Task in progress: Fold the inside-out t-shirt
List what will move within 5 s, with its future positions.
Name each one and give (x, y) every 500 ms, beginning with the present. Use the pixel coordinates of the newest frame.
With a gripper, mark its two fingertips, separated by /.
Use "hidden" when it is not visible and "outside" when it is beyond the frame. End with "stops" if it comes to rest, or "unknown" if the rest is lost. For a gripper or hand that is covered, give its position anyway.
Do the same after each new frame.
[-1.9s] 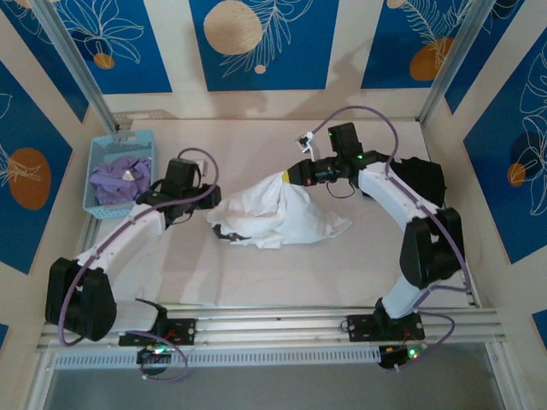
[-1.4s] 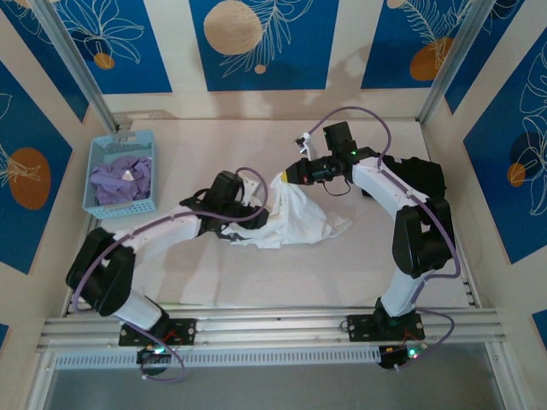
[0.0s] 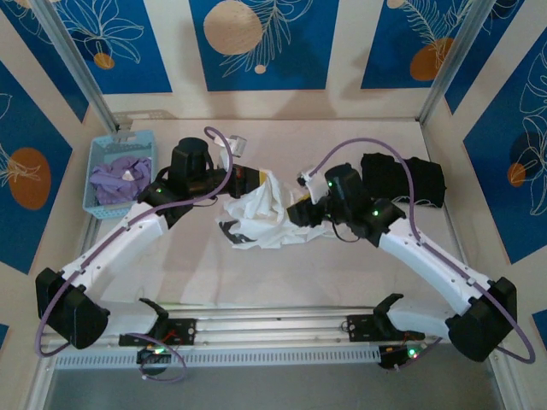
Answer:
robot's left gripper: (264, 176)/(264, 176) (256, 172)/(256, 172) (225, 178)/(239, 181) (254, 199)/(269, 203) (254, 178)/(254, 178) (253, 170)/(253, 170) (253, 173)/(253, 173) (248, 176)/(248, 176) (228, 179)/(242, 182) (255, 189)/(267, 197) (266, 186)/(266, 186)
robot's right gripper: (289, 208)/(300, 201) (281, 197)/(282, 197) (279, 199)/(279, 199) (279, 198)/(279, 197) (295, 191)/(295, 191) (290, 192)/(296, 188) (279, 200)/(290, 185) (274, 186)/(274, 185) (271, 183)/(272, 183) (271, 185)/(271, 185) (279, 183)/(285, 181)

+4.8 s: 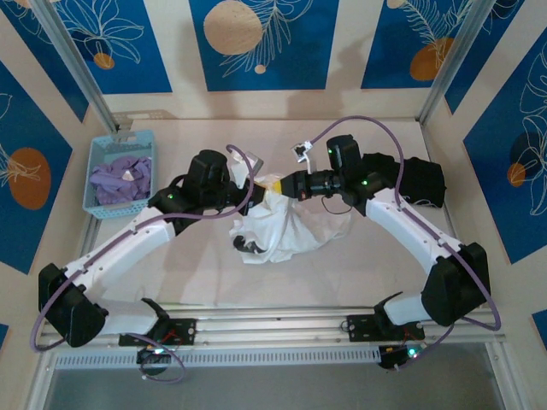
white t-shirt: (282, 222) (280, 221) (277, 221) (276, 221) (276, 221) (276, 220) (274, 219) (272, 221) stops
robot's left gripper: (266, 190)/(266, 190) (265, 179)/(265, 179) (263, 178)/(263, 178) (241, 174)/(242, 174) (235, 190)/(245, 191) (244, 180)/(244, 180) (226, 179)/(226, 179) (221, 194)/(221, 194) (227, 191)/(227, 191) stops
robot's right gripper: (275, 187)/(275, 187) (290, 194)/(300, 188) (266, 200)/(268, 198) (277, 195)/(278, 195) (271, 192)/(271, 192) (280, 189)/(280, 189) (285, 184)/(286, 184) (281, 196)/(281, 196) (272, 210)/(281, 203) (253, 220)/(266, 200) (269, 198)/(269, 197)

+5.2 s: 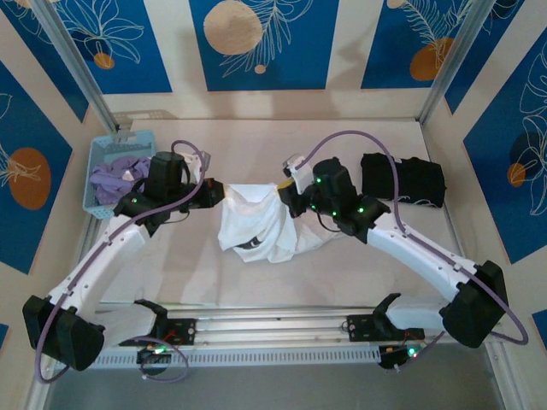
white t-shirt: (270, 221) (276, 228) (282, 234) (281, 237) (281, 239) (282, 202) (271, 193) (275, 201) (279, 209) (282, 216) (279, 218)
robot's left gripper: (225, 190)/(225, 190) (236, 211)/(236, 211) (265, 270)/(265, 270) (230, 227)/(247, 227) (229, 232)/(237, 229) (232, 150)/(232, 150) (229, 218)/(242, 220) (229, 227)/(247, 228) (245, 238)/(245, 238) (227, 204)/(227, 204) (210, 213)/(210, 213)
robot's right gripper: (279, 188)/(279, 188) (286, 206)/(286, 206) (311, 243)/(312, 243) (293, 210)/(308, 209) (275, 207)/(279, 208) (296, 130)/(296, 130) (302, 221)/(314, 217) (269, 209)/(283, 204) (284, 206)/(285, 206) (320, 202)/(321, 202) (298, 225)/(298, 224)

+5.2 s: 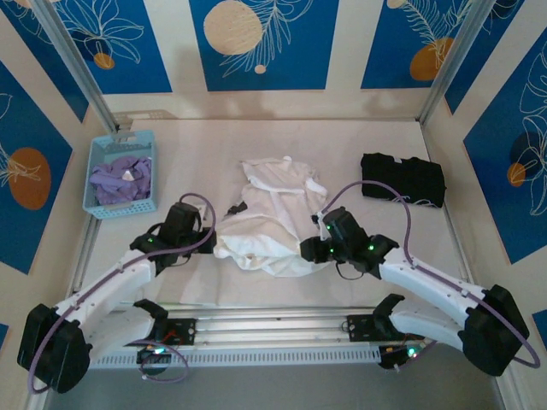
robot's left gripper: (213, 236)/(213, 236) (216, 243)/(216, 243) (216, 245)/(221, 245) (244, 208)/(262, 216) (282, 207)/(283, 207) (283, 206)/(283, 206) (282, 209)/(282, 209) (253, 194)/(257, 195) (234, 207)/(249, 213) (268, 223)/(276, 228) (274, 213)/(280, 216)
robot's right gripper: (303, 247)/(311, 246) (279, 222)/(293, 215) (290, 196)/(291, 195) (286, 196)/(287, 196) (302, 198)/(303, 198) (298, 212)/(308, 205) (288, 219)/(295, 213) (283, 213)/(284, 212) (284, 201)/(284, 201) (287, 200)/(287, 200) (288, 200)/(288, 200)

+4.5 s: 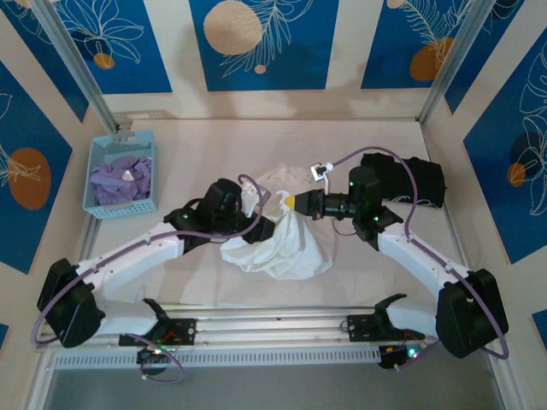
robot's left gripper: (268, 223)/(275, 228) (273, 213)/(280, 217) (277, 205)/(277, 205) (282, 193)/(282, 193) (274, 191)/(277, 192) (262, 197)/(272, 200) (272, 198)/(282, 202) (275, 188)/(275, 188) (265, 187)/(265, 187) stops
robot's right gripper: (287, 200)/(287, 200) (288, 200)/(288, 200) (291, 193)/(293, 193) (297, 209)/(306, 201) (287, 205)/(287, 204) (290, 204)/(290, 204) (290, 205)/(290, 205) (302, 201)/(302, 201) (301, 190)/(305, 188) (299, 212)/(308, 204) (271, 207)/(279, 198)

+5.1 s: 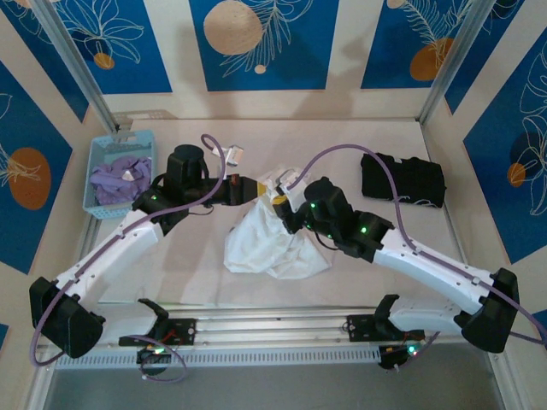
robot's left gripper: (264, 189)/(264, 189) (246, 191)/(246, 191) (244, 193)/(244, 193) (229, 202)/(230, 202) (222, 219)/(229, 219) (226, 221)/(230, 221) (221, 219)/(221, 219) (218, 216)/(227, 218) (227, 213)/(239, 216) (244, 187)/(244, 187) (254, 167)/(254, 167)
robot's right gripper: (275, 201)/(278, 199) (271, 189)/(271, 189) (261, 202)/(267, 197) (254, 192)/(254, 191) (243, 189)/(243, 189) (250, 187)/(250, 187) (260, 174)/(260, 174) (260, 177)/(260, 176) (259, 179)/(259, 179) (262, 191)/(263, 190) (281, 204)/(287, 191)

